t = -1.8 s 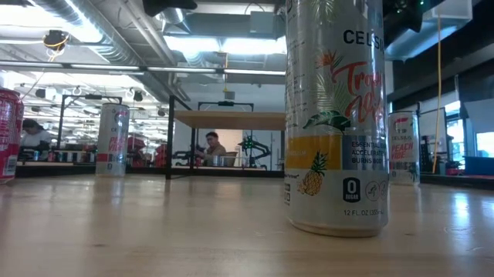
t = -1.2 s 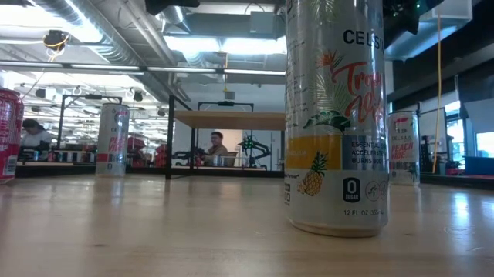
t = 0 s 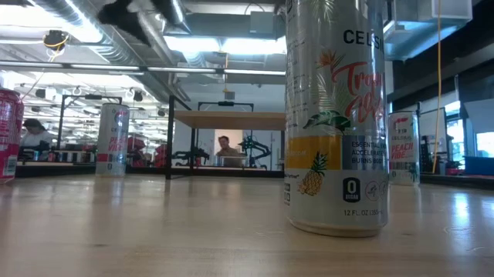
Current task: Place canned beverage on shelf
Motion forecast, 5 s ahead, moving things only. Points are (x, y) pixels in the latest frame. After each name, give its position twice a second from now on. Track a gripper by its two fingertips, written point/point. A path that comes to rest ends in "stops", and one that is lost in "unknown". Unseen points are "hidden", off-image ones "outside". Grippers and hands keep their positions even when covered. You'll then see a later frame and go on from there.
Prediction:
white Celsius Peach Vibe can: (113, 139) (113, 139) (113, 139) (113, 139) (114, 105) (151, 24) (216, 0) (230, 1) (255, 29) (274, 56) (283, 74)
robot's left gripper: (152, 48)/(175, 32) (100, 86)/(127, 88) (101, 110)/(127, 109) (108, 124)/(125, 123) (109, 89)/(121, 84) (145, 12)/outside outside outside (246, 7)/outside (268, 43)/(276, 32) (283, 65)/(290, 57)
robot's right gripper: outside/(323, 6) outside/(304, 28) (309, 1)/(303, 29) (309, 1)/(303, 30) (309, 7)/(306, 34) (306, 15)/(305, 27) outside outside (284, 13)/(284, 13) (340, 14)/(340, 14) (349, 37)/(349, 37)

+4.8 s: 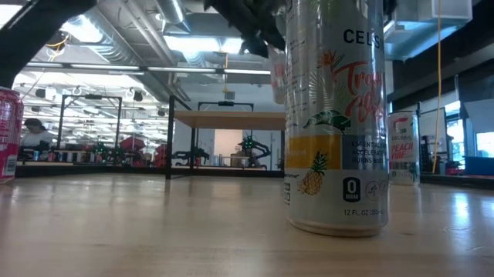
white Celsius Peach Vibe can: (281, 72) (287, 77) (291, 82) stops
white Celsius Peach Vibe can: (403, 148) (403, 148) (403, 148) (403, 148) (403, 148) (403, 148) (403, 148) (403, 148) (403, 148) (408, 141) (412, 123)
robot's left gripper: (278, 57)/(285, 49) (283, 72)/(290, 64) (287, 72)/(294, 65) (290, 71)/(300, 60) (273, 37)/(283, 23) (251, 2)/outside outside outside outside outside outside
robot's right gripper: (349, 36)/(349, 36) (344, 34)/(344, 34) (343, 34)/(343, 34) (344, 34)/(344, 34) (337, 30)/(337, 30) (355, 13)/(356, 26) (391, 37)/(403, 50) (388, 71)/(410, 73) (390, 110)/(414, 110) (396, 125)/(415, 125) (409, 96)/(423, 99)

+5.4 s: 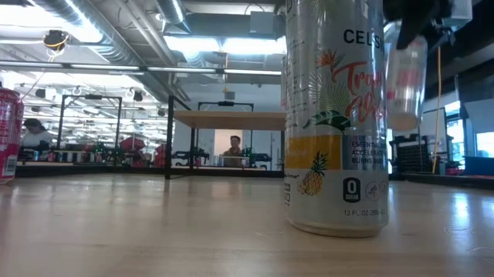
white Celsius Peach Vibe can: (404, 82) hidden hidden hidden (284, 20) hidden hidden (292, 78) stops
robot's left gripper: outside (232, 7)/outside (264, 37)/(269, 11) (275, 35)/(279, 6) (253, 25)/outside (211, 5)/outside (211, 5)/outside (212, 3)/outside (212, 2)/outside (199, 1)/outside outside
robot's right gripper: (403, 48)/(411, 62) outside/(359, 6) outside outside/(298, 1) outside (296, 24)/(304, 31) (285, 53)/(293, 58) (284, 54)/(295, 59) (290, 33)/(301, 42) outside outside

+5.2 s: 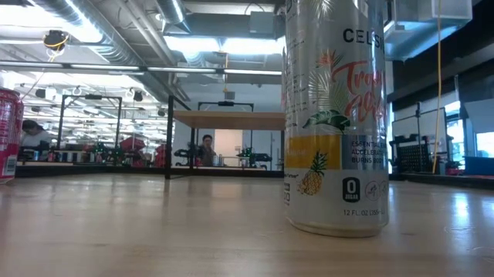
Celsius Tropical Vibe can with pineapple print: (337, 105) (337, 105) (337, 105) (337, 105) (343, 74) (292, 20) (251, 17) (248, 56) (258, 80) (261, 84) (262, 84)
robot's left gripper: outside outside (315, 15)/outside (318, 50)/outside (345, 59)/(392, 5) outside (249, 3)/outside (256, 46)/(257, 32) (266, 72)/(267, 62) (269, 76)/(271, 63) (272, 63)/(273, 50)
robot's right gripper: outside outside outside outside outside outside outside/(386, 16) (360, 34)/(369, 45) (364, 62)/(375, 70) stops

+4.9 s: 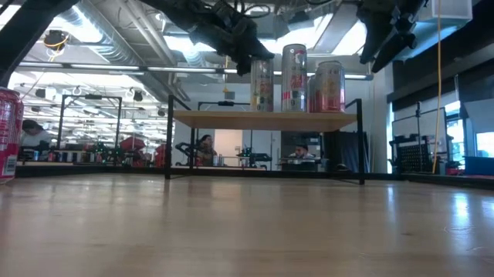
robot's left gripper: (272, 68)/(274, 55) (264, 31)/(267, 20) outside outside outside outside outside outside outside outside outside
robot's right gripper: (364, 62)/(376, 70) (347, 41)/(354, 56) outside outside outside outside outside outside outside outside outside

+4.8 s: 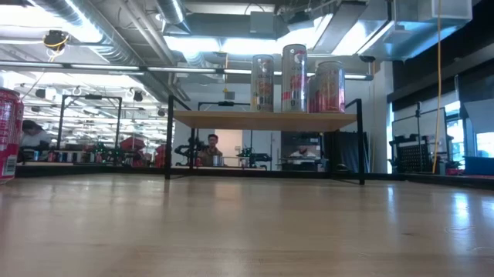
Celsius Tropical Vibe can with pineapple print: hidden hidden hidden (425, 58) (341, 78) (370, 115) (366, 113) stops
robot's left gripper: outside outside outside outside outside outside outside outside outside (351, 25)/outside (359, 71)/(391, 28)
robot's right gripper: outside outside outside outside (392, 30)/(357, 49) (418, 62)/(376, 77) (411, 24)/(345, 60) outside outside outside outside

